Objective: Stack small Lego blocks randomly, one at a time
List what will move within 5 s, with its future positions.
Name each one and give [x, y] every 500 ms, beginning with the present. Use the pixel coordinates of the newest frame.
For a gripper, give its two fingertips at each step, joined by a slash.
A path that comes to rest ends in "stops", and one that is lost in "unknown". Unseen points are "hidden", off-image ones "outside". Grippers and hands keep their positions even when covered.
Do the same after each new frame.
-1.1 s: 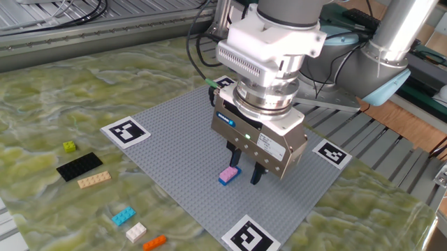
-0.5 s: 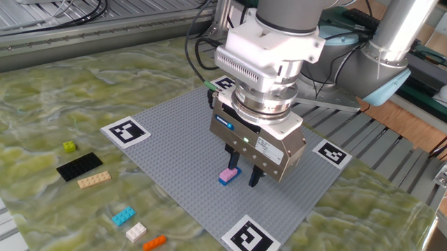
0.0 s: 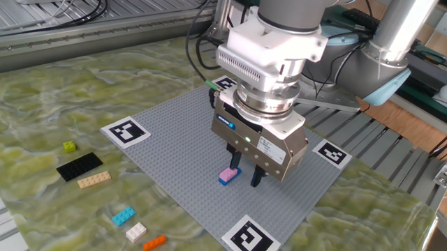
gripper: [254, 183]/[235, 168] [253, 186]/[234, 171] [251, 191]/[232, 175] [249, 183]/[240, 176] [252, 182]/[236, 169] [250, 183]/[231, 168] [250, 185]/[231, 170] [250, 187]/[232, 172] [252, 179]/[243, 171] [261, 168]/[240, 152] [230, 161]/[219, 153]

